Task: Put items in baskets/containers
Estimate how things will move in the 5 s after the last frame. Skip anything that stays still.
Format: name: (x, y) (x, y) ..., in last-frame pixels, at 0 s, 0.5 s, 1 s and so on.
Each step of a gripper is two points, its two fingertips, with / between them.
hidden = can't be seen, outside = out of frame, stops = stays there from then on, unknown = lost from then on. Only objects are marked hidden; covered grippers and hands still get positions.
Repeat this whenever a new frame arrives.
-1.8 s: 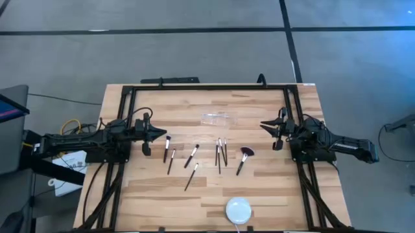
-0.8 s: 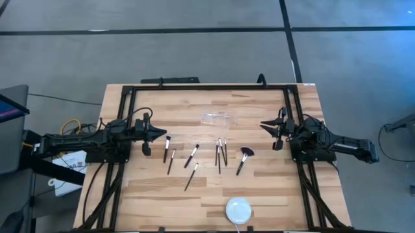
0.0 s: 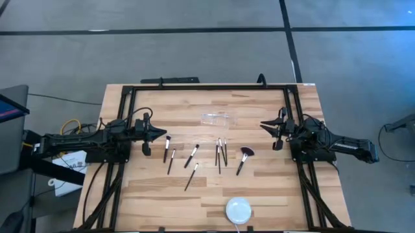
white round puck: (239, 210) (239, 210) (239, 210) (239, 210) (239, 210) (239, 210) (239, 215) (239, 220) stops

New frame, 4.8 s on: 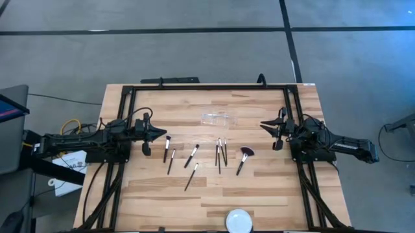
robot's left gripper: (167, 132)/(167, 132) (167, 131)/(167, 131) (166, 130)/(166, 130) (167, 122)/(169, 126) (174, 124)/(176, 128) (172, 136)/(174, 139) (168, 141)/(170, 144) (168, 138)/(170, 141) (166, 139)/(169, 141) (168, 139)/(170, 141) (171, 142)/(174, 144)

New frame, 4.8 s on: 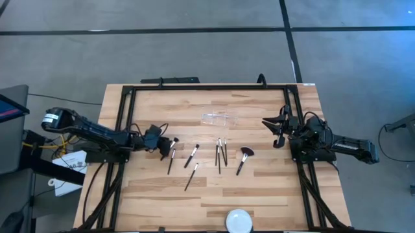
thick angled makeup brush: (169, 149) (169, 149) (171, 148) (184, 126) (199, 104) (213, 106) (211, 109) (210, 113) stops
robot's left gripper: (170, 140)/(172, 142) (175, 142)/(177, 145) (178, 144)/(178, 144) (192, 119)/(192, 119) (207, 99)/(208, 99) (219, 101)/(219, 102) (219, 108)/(219, 108) (206, 103)/(207, 106) (193, 128)/(193, 131) (189, 129)/(189, 132) (189, 127)/(189, 130)
robot's right gripper: (262, 121)/(263, 119) (263, 120)/(263, 118) (263, 121)/(263, 118) (263, 121)/(263, 118) (263, 120)/(263, 118) (263, 120)/(263, 118) (263, 121)/(263, 119) (263, 121)/(263, 119) (260, 130)/(260, 124) (252, 153)/(250, 144) (245, 162)/(243, 154)

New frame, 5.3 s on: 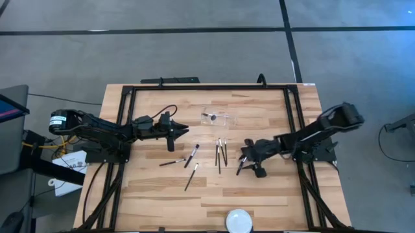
fan makeup brush: (243, 161) (244, 161) (244, 155) hidden hidden (238, 111) (238, 111) (236, 111) (235, 112) (234, 113) (233, 115)
robot's right gripper: (241, 169)/(238, 161) (238, 165)/(237, 162) (235, 160)/(235, 159) (233, 130)/(233, 128) (236, 112)/(236, 111) (233, 114)/(231, 113) (234, 114)/(230, 111) (231, 119)/(228, 116) stops

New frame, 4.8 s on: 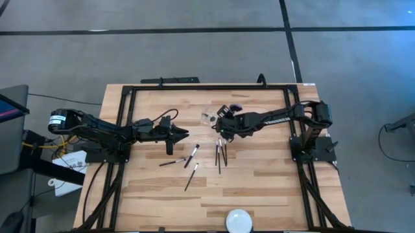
slim makeup brush: (172, 162) (172, 162) (172, 162) (172, 162) (172, 161) (172, 159) (174, 157) (175, 155) (178, 154) stops
robot's left gripper: (189, 132)/(189, 135) (189, 145)/(188, 148) (180, 160)/(179, 162) (172, 162)/(172, 164) (173, 162)/(174, 164) (173, 158)/(174, 161) (173, 159)/(173, 160) (177, 155)/(177, 155) (180, 154)/(180, 155) stops
robot's right gripper: (230, 119)/(226, 116) (229, 120)/(227, 116) (222, 146)/(221, 141) (209, 150)/(207, 145) (223, 134)/(222, 128) (215, 139)/(215, 133) (201, 141)/(200, 135) (192, 150)/(191, 145) stops

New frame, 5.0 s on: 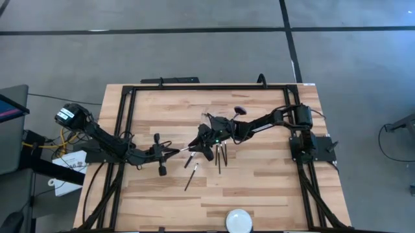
slim makeup brush: (177, 151) (178, 148) (178, 149) (178, 149) (178, 149) (189, 141) (206, 129) (223, 116) (225, 115) (224, 116) (222, 117)
robot's left gripper: (179, 151)/(179, 152) (181, 147)/(181, 148) (181, 148)/(181, 149) (181, 148)/(181, 149) (181, 148)/(182, 150) (181, 144)/(182, 148) (181, 133)/(183, 137) (179, 125)/(182, 129) (184, 133)/(185, 137) (193, 147)/(194, 151) (194, 144)/(196, 148)
robot's right gripper: (189, 150)/(188, 147) (188, 148)/(188, 146) (188, 147)/(187, 145) (187, 147)/(187, 145) (188, 146)/(188, 146) (190, 148)/(190, 148) (212, 122)/(212, 122) (233, 114)/(233, 114) (226, 118)/(227, 117) (219, 114)/(220, 109) (216, 124)/(217, 119)

